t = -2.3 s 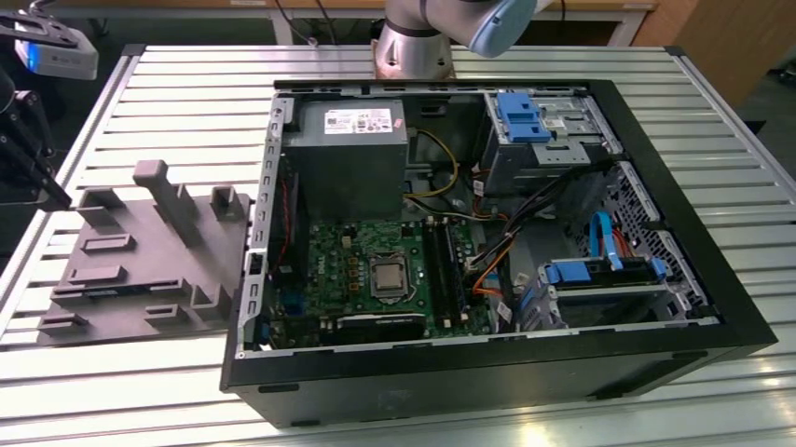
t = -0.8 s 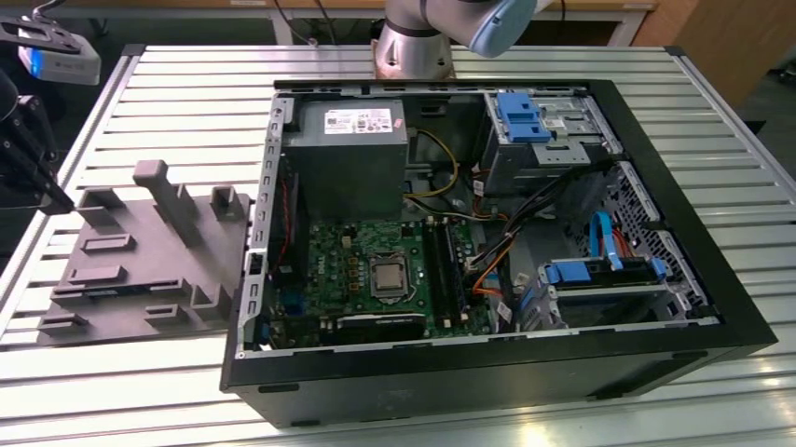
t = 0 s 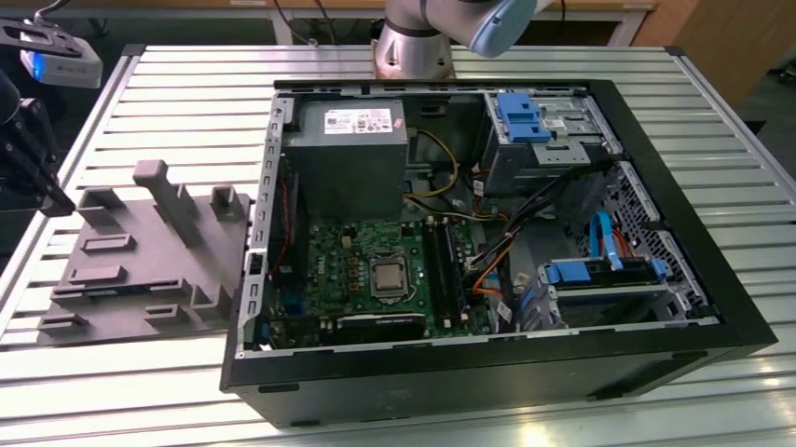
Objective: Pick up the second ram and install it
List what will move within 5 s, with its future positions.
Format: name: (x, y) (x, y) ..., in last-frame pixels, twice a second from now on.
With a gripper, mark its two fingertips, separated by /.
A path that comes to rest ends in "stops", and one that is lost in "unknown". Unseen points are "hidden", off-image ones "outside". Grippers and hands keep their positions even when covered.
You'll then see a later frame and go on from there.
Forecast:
gripper: (68, 218)/(68, 219) (69, 219)/(68, 220) (69, 220)/(69, 221) (70, 222)/(70, 222) (71, 223)/(71, 224) (72, 225)/(71, 225) (72, 226)/(72, 227) (73, 229)/(73, 229) (74, 231)/(74, 232) stops

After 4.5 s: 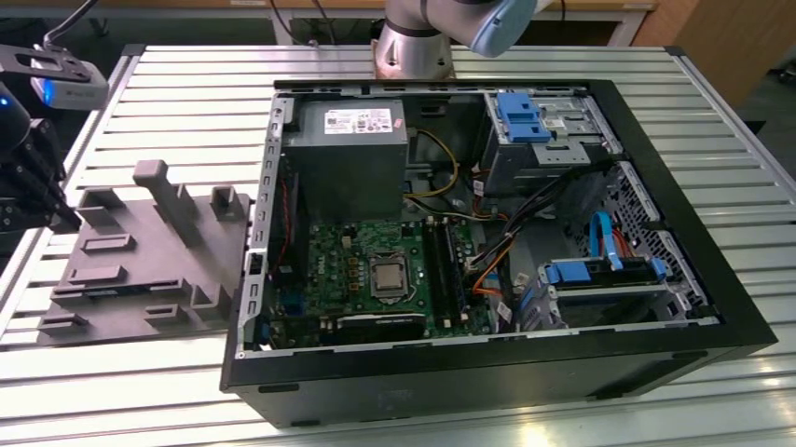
gripper: (75, 233)/(75, 234) (76, 235)/(75, 236) (76, 238)/(76, 238) (77, 240)/(77, 240) (77, 242)/(77, 243) (78, 244)/(78, 245) (78, 246)/(78, 247) (78, 248)/(78, 249) stops

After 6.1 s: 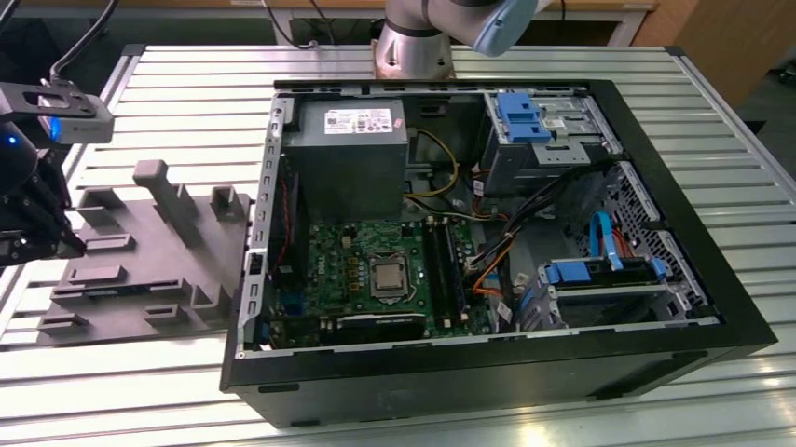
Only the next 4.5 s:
gripper: (80, 259)/(80, 259) (80, 261)/(80, 261) (81, 263)/(81, 263) (82, 265)/(82, 265) (83, 267)/(83, 267) (85, 269)/(85, 269) (87, 270)/(87, 271) (89, 272)/(89, 272) stops

